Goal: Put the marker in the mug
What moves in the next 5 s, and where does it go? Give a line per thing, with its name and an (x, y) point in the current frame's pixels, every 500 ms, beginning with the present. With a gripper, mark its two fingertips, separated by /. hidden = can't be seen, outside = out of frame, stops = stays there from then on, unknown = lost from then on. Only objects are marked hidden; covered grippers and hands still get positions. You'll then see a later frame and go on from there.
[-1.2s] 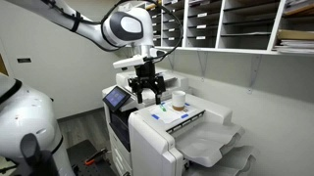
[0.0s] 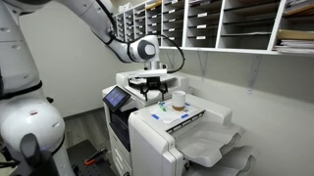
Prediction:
green marker: (162, 107) (162, 107) (162, 107) (162, 107) (162, 107) (159, 103) (159, 93) (162, 85) (163, 84) (168, 81) (173, 81)
gripper: (162, 100)/(147, 101) (165, 101)/(152, 102) (166, 104)/(155, 105) (163, 105)/(158, 105) (163, 107)/(161, 107) (159, 101)/(156, 101) (159, 91)/(156, 91) (162, 81)/(160, 82) (162, 81)/(160, 81) (169, 75)/(167, 75) (173, 77)/(171, 77)

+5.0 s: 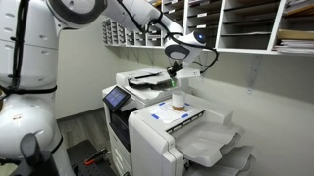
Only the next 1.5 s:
green marker: (173, 81) (178, 87) (178, 93) (177, 99)
gripper: (173, 77)/(171, 77) (178, 81)/(176, 82) (180, 87)/(177, 87) (185, 83)/(176, 84)

